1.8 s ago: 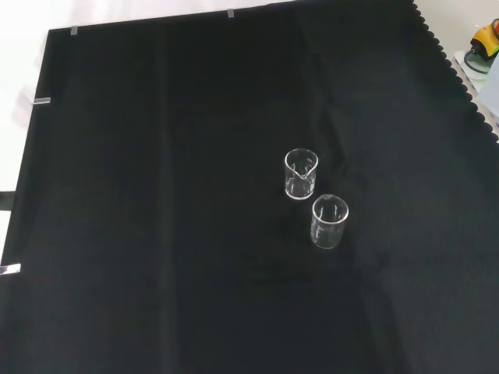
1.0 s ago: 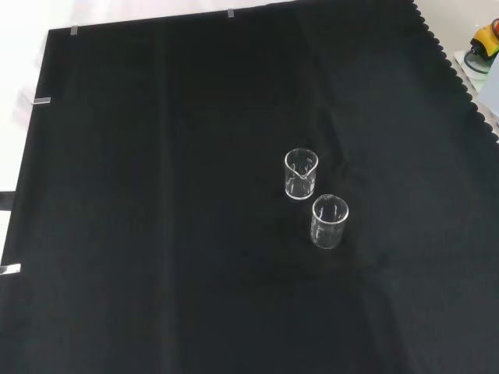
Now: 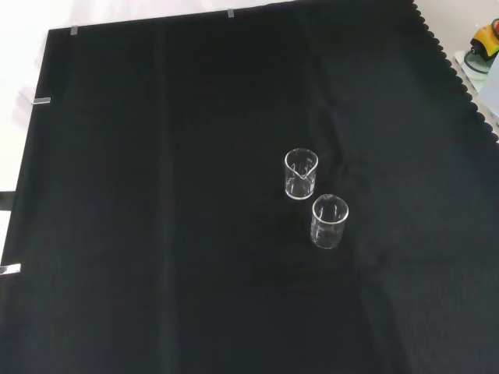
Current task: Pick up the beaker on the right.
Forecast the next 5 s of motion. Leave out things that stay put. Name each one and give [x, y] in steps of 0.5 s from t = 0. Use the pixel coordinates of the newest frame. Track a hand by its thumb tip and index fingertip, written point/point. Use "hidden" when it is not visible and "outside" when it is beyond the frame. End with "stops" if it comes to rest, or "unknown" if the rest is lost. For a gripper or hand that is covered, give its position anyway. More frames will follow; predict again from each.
white and black robot hand: outside outside outside [400, 7]/[345, 0] [373, 24]/[319, 5] [356, 40]/[300, 19] [348, 64]/[289, 44] [342, 73]/[282, 55] [334, 85]/[274, 71] [324, 104]/[266, 94] [320, 116]/[261, 108]

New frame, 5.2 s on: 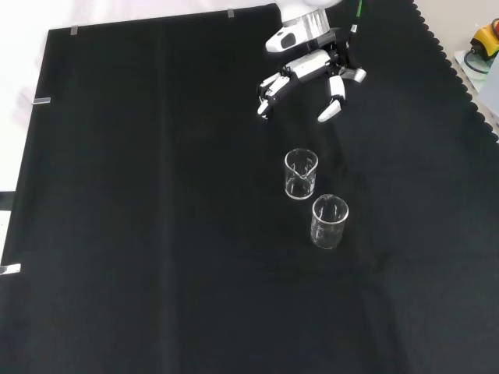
white and black robot hand: [319, 120]/[260, 113] [319, 127]/[259, 122] [320, 130]/[260, 127] [320, 134]/[264, 135] [317, 132]/[264, 133] [320, 135]/[265, 136] [322, 140]/[266, 143] [324, 146]/[267, 149] [325, 151]/[268, 155] [326, 154]/[269, 159] [326, 157]/[270, 163]

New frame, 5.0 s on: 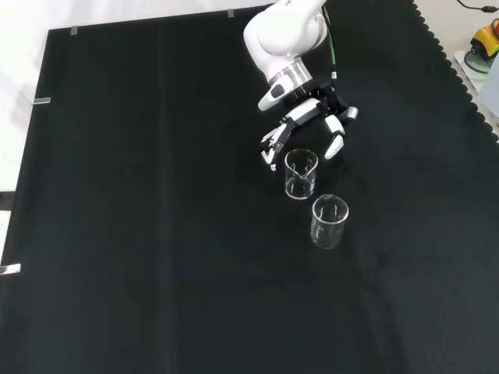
clear glass beaker: [301, 174] [301, 174] [301, 174] [301, 174] [301, 174] [301, 174] [301, 174] [301, 174] [303, 172] [307, 169] [311, 167]
white and black robot hand: [326, 157]/[270, 163] [324, 161]/[268, 165] [324, 164]/[268, 169] [324, 168]/[269, 174] [324, 172]/[271, 179] [323, 173]/[272, 183] [322, 173]/[273, 184] [322, 175]/[276, 185] [325, 175]/[280, 184] [330, 174]/[286, 181] [336, 173]/[292, 177]

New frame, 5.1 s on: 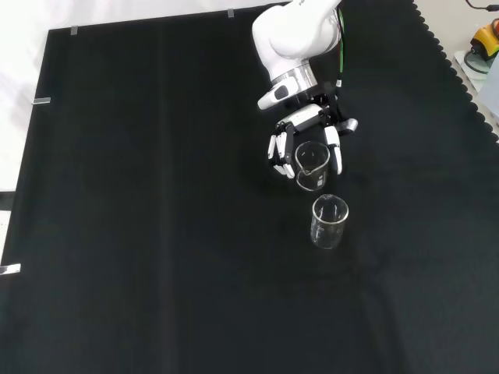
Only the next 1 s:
clear glass beaker: [312, 166] [313, 159] [315, 156]
white and black robot hand: [337, 173]/[293, 177] [338, 166]/[294, 170] [341, 163]/[297, 167]

